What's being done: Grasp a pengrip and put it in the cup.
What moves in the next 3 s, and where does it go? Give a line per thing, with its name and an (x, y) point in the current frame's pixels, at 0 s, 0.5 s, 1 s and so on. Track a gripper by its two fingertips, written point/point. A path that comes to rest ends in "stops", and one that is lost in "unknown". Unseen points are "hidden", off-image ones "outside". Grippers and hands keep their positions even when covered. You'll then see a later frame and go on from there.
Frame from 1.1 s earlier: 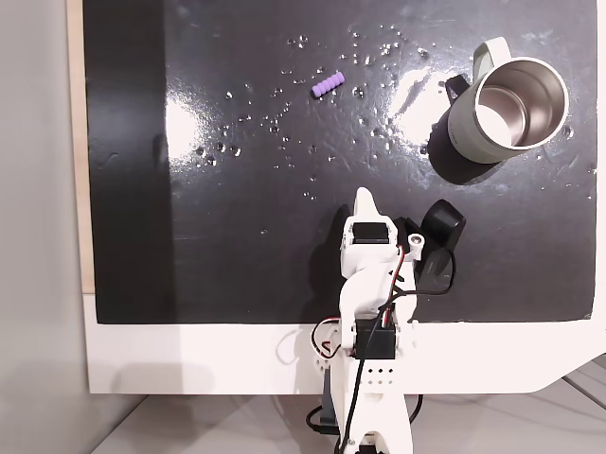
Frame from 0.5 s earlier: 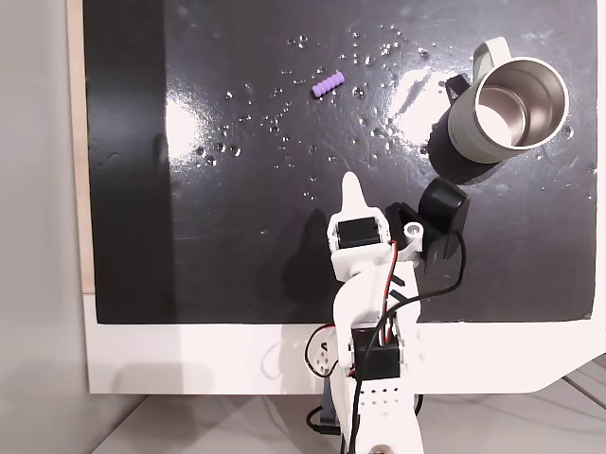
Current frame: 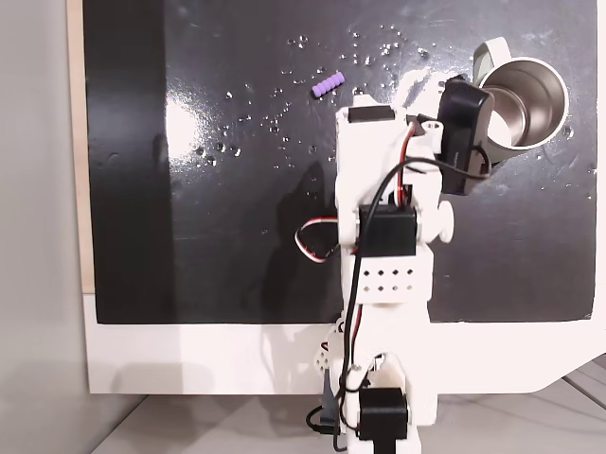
purple pen grip: (328, 84) (328, 84) hidden hidden hidden (412, 70) (482, 95)
gripper: (360, 110)/(360, 110) (363, 85)/(366, 71) (340, 84)/(340, 66) (337, 88)/(337, 70) (329, 84)/(329, 84) (360, 66)/(360, 66) (509, 107)/(509, 106)

